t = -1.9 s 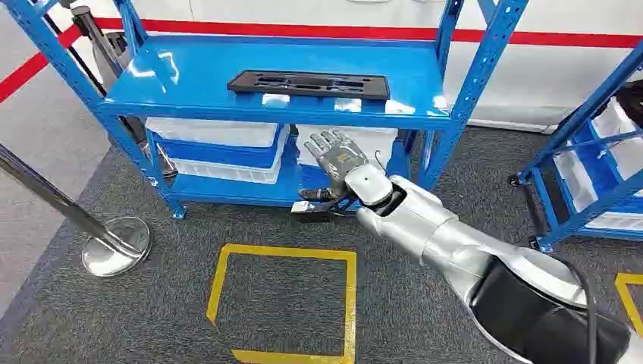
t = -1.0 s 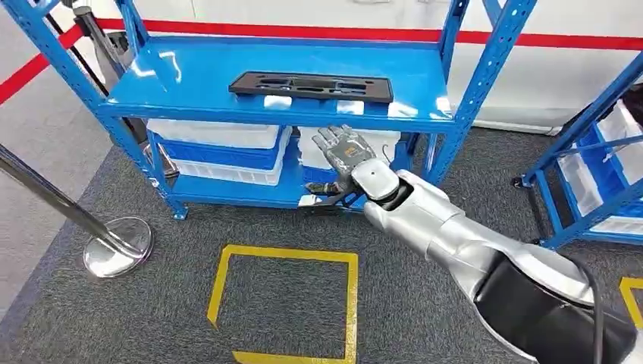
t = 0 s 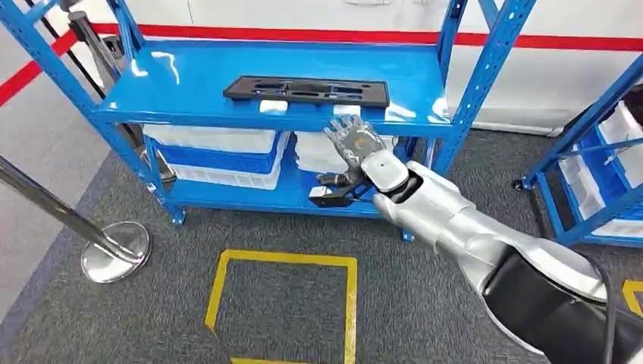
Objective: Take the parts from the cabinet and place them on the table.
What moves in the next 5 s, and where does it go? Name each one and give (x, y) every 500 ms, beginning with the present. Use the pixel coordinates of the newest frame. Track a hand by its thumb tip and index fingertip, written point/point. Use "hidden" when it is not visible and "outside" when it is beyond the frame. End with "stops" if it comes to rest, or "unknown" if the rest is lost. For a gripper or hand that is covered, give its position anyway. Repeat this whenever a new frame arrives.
black plastic license plate holder: (306, 90) (316, 94) (306, 98) (311, 102) (306, 104) (314, 107) (308, 110) (313, 113) (315, 118) (319, 123) (313, 129)
robot's right hand: (333, 139) (336, 136) (340, 137) (342, 136) (345, 135) (343, 136) (338, 138) (333, 136) stops

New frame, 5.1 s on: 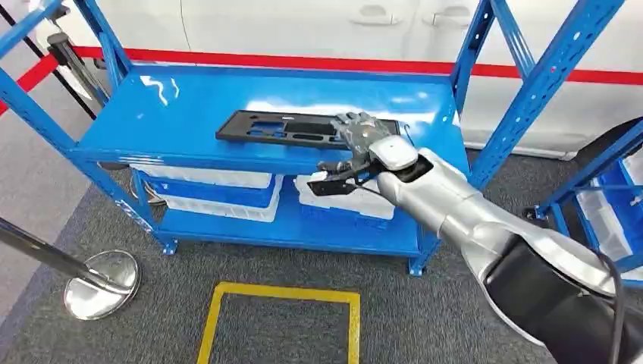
black plastic license plate holder: (309, 130) (321, 134) (311, 139) (315, 144) (317, 150) (317, 158) (316, 166) (317, 172) (326, 175) (336, 173) (336, 153)
right robot hand: (320, 166)/(332, 122) (316, 167)/(329, 124) (323, 166)/(335, 124) (319, 173)/(330, 130) (316, 180)/(327, 138) (320, 188)/(331, 147) (324, 196)/(335, 157) (328, 203)/(338, 165) (336, 201)/(342, 167) (349, 191)/(344, 169) (348, 171)/(340, 149)

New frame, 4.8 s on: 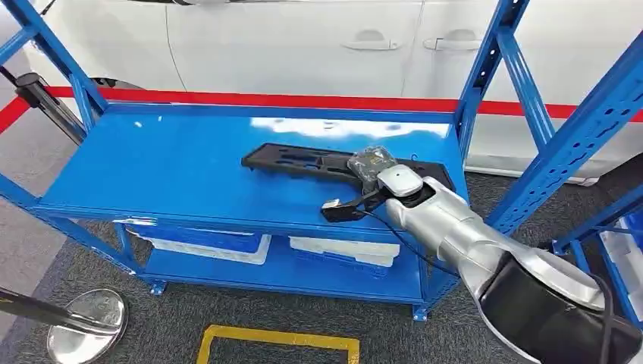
black plastic license plate holder: (348, 167) (317, 132) (292, 101) (275, 74) (280, 72) (285, 69) (285, 72) (284, 77) (275, 82) stops
right robot hand: (357, 184)/(350, 162) (336, 152)/(326, 129) (319, 123)/(307, 99) (307, 99)/(292, 72) (314, 97)/(299, 69) (321, 95)/(306, 65) (320, 97)/(303, 68) (316, 101)/(298, 72) (308, 105)/(287, 76) stops

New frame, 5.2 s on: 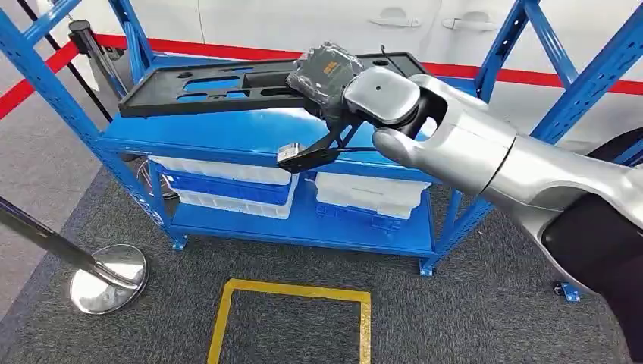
black plastic license plate holder: (277, 85) (239, 98) (232, 102) (225, 106) (209, 114) (180, 128) (160, 141) (152, 152) (133, 172) (144, 164) (195, 127)
right robot hand: (309, 107)/(289, 77) (271, 118)/(247, 92) (265, 121)/(241, 94) (259, 125)/(234, 96) (245, 132)/(219, 102) (220, 145)/(192, 114) (202, 157)/(173, 125) (195, 168)/(165, 135) (176, 186)/(144, 154) (188, 180)/(157, 146) (227, 144)/(199, 114)
left robot hand: outside (206, 342)/(173, 354) (189, 344)/(158, 356) (171, 347)/(143, 358) (157, 347)/(130, 359) (147, 345)/(122, 360) (130, 347)/(104, 361) (102, 356)/(73, 362) outside outside outside

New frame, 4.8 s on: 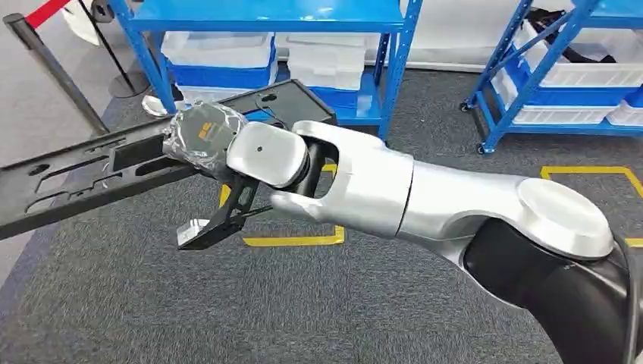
black plastic license plate holder: (153, 155) (259, 84) (357, 32) (384, 17) (384, 13) (382, 9) (375, 5) (368, 2) (360, 3) (353, 3) (321, 8)
right robot hand: (197, 169)/(167, 136) (271, 106)/(248, 81) (349, 58)/(333, 32) (374, 43)/(357, 14) (373, 38)/(356, 9) (372, 33)/(355, 5) (366, 29)/(349, 2) (361, 25)/(344, 0) (354, 27)/(337, 1) (348, 27)/(330, 0) (319, 34)/(300, 6)

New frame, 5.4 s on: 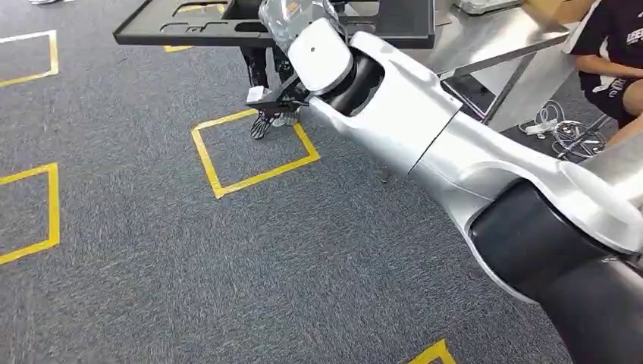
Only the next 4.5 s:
black plastic license plate holder: (279, 16) (289, 14) (289, 15) (293, 20) (294, 19) (296, 18) (297, 18) (297, 20) (293, 25) (294, 27)
right robot hand: (284, 44)/(262, 13) (294, 41)/(273, 9) (293, 42)/(272, 10) (296, 47)/(275, 14) (297, 46)/(276, 14) (298, 46)/(278, 13) (299, 46)/(279, 14) (298, 46)/(278, 15) (294, 50)/(273, 20) (295, 53)/(275, 23)

